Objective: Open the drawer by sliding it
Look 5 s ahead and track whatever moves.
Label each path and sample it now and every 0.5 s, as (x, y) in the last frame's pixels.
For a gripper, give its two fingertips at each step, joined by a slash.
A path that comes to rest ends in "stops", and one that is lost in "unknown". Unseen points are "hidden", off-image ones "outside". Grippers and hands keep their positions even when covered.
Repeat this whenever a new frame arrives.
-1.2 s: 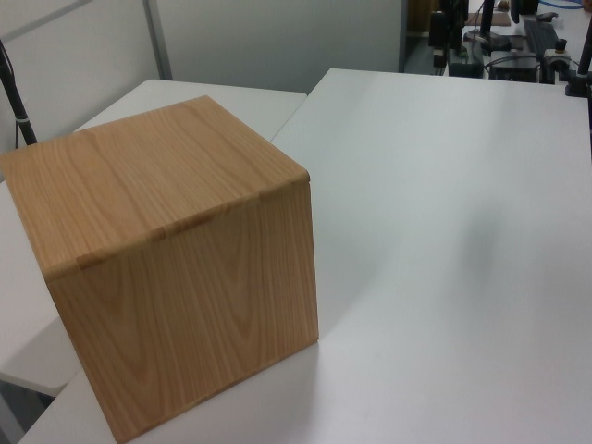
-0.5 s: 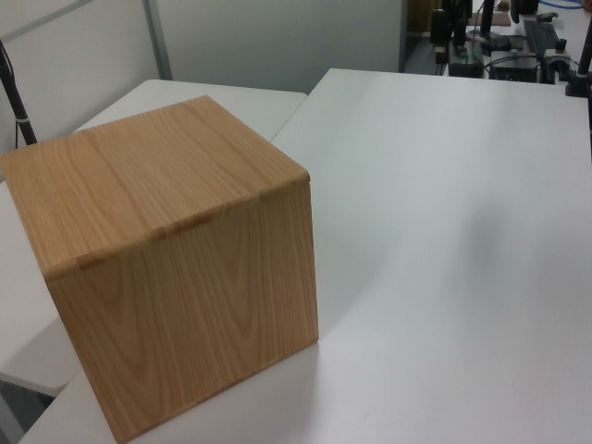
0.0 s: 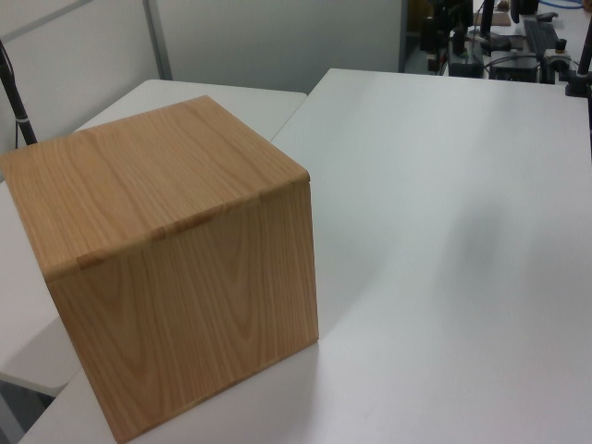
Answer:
gripper: (457, 54)/(434, 71) (424, 76)/(392, 88) (371, 116)/(330, 117) (324, 131)/(283, 116) (311, 155)/(272, 144) (278, 161)/(253, 150) (272, 161)/(251, 152) (282, 169)/(260, 161) (281, 167)/(264, 160) (277, 161)/(268, 157) (276, 159)/(270, 156)

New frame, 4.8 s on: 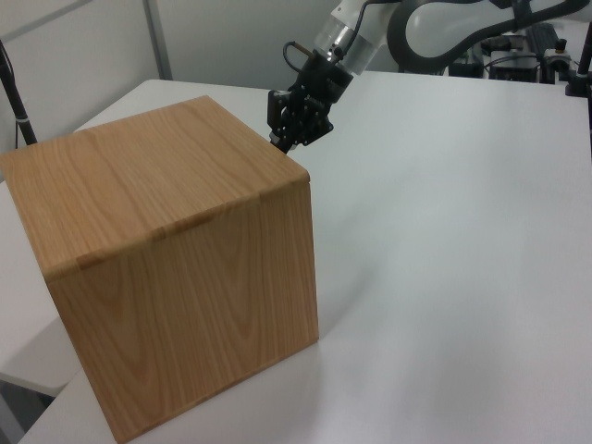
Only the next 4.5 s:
wooden drawer: (166, 208) (193, 199) (244, 181) (279, 169) (287, 166) stops
gripper: (275, 159)/(269, 157) (295, 152)/(289, 149) (335, 137)/(330, 135) (361, 125)/(356, 124) (379, 107)/(355, 101) (416, 62)/(379, 63) (461, 56)/(440, 77) (474, 46)/(464, 68) (449, 54)/(436, 75) (446, 49)/(435, 67)

